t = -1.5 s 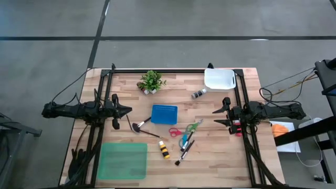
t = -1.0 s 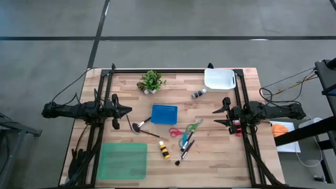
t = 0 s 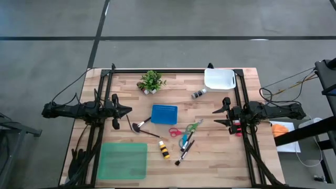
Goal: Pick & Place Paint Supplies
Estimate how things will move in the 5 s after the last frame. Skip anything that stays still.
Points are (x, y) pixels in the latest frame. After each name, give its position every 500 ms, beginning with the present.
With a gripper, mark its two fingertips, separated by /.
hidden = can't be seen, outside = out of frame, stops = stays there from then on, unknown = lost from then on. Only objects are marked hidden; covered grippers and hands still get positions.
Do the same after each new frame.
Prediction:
robot's left gripper: (132, 108)/(132, 110) (132, 106)/(132, 107) (125, 96)/(125, 98) (102, 90)/(105, 100) (123, 99)/(126, 112) (120, 109)/(124, 121) (120, 114)/(122, 124) (117, 126)/(117, 129) (122, 132)/(122, 135) stops
robot's right gripper: (213, 121)/(212, 114) (216, 118)/(214, 111) (218, 114)/(216, 107) (223, 106)/(222, 98) (209, 101)/(212, 95) (221, 127)/(223, 120) (239, 133)/(240, 130) (243, 131)/(243, 130) (243, 132)/(243, 132) (236, 136)/(236, 136) (220, 124)/(220, 124)

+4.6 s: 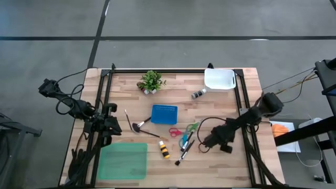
pink paint bottle with white cap: hidden hidden hidden (204, 119) (206, 120) (209, 122) (209, 123) (211, 124) (213, 126) (214, 127) hidden
robot's right gripper: (231, 137)/(231, 136) (218, 121)/(218, 120) (212, 113)/(219, 110) (203, 111)/(211, 109) (203, 115)/(211, 112) (205, 115)/(213, 112) (209, 126)/(217, 124) (206, 120)/(215, 118) (205, 124)/(214, 122) (210, 135)/(218, 132) (212, 133)/(220, 131)

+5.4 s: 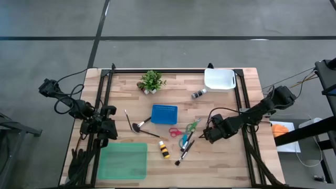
pink paint bottle with white cap: hidden hidden (206, 128) (197, 138) (188, 156) (184, 164) (182, 165) stops
robot's left gripper: (117, 137)/(116, 140) (117, 137)/(116, 140) (142, 122)/(142, 125) (173, 134)/(172, 140) (181, 147)/(178, 153) (178, 159)/(173, 165) (177, 161)/(172, 167) (176, 161)/(171, 166) (177, 163)/(172, 169) (178, 158)/(174, 165) (176, 157)/(172, 165)
robot's right gripper: (211, 131)/(220, 129) (213, 128)/(219, 126) (206, 134)/(209, 132) (195, 144)/(197, 139) (189, 163)/(190, 157) (186, 168)/(187, 162) (185, 168)/(186, 162) (185, 168)/(185, 162) (185, 168)/(185, 162) (183, 167)/(184, 160) (186, 168)/(187, 161)

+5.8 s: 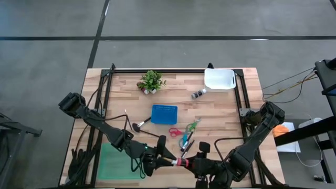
pink paint bottle with white cap: (182, 162) (182, 163) (182, 164) (182, 163) (182, 163) (182, 161) (183, 159) (175, 139) (165, 110) (162, 103) (162, 106)
robot's left gripper: (177, 160)/(174, 165) (178, 158)/(175, 164) (176, 160)/(175, 163) (177, 160)/(174, 166) (178, 161)/(174, 167) (177, 161)/(175, 166) (177, 161)/(175, 166) (170, 135)/(168, 140) (164, 106)/(165, 111) (159, 102)/(160, 106) (158, 104)/(159, 108)
robot's right gripper: (185, 166)/(186, 160) (184, 167)/(185, 160) (184, 167)/(185, 161) (184, 167)/(185, 160) (184, 167)/(185, 160) (184, 167)/(185, 160) (184, 168)/(185, 158) (191, 161)/(195, 148) (194, 157)/(198, 145) (196, 153)/(201, 142) (197, 154)/(202, 143)

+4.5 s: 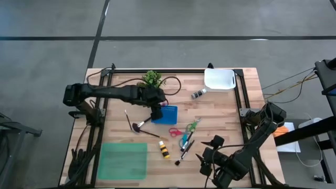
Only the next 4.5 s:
robot's left gripper: (159, 101)/(161, 106) (158, 104)/(159, 108) (158, 102)/(159, 106) (157, 104)/(158, 107) (157, 103)/(159, 108) (157, 99)/(159, 104) (151, 108)/(151, 113) (152, 116)/(151, 121) (155, 117)/(154, 122) (155, 116)/(154, 122)

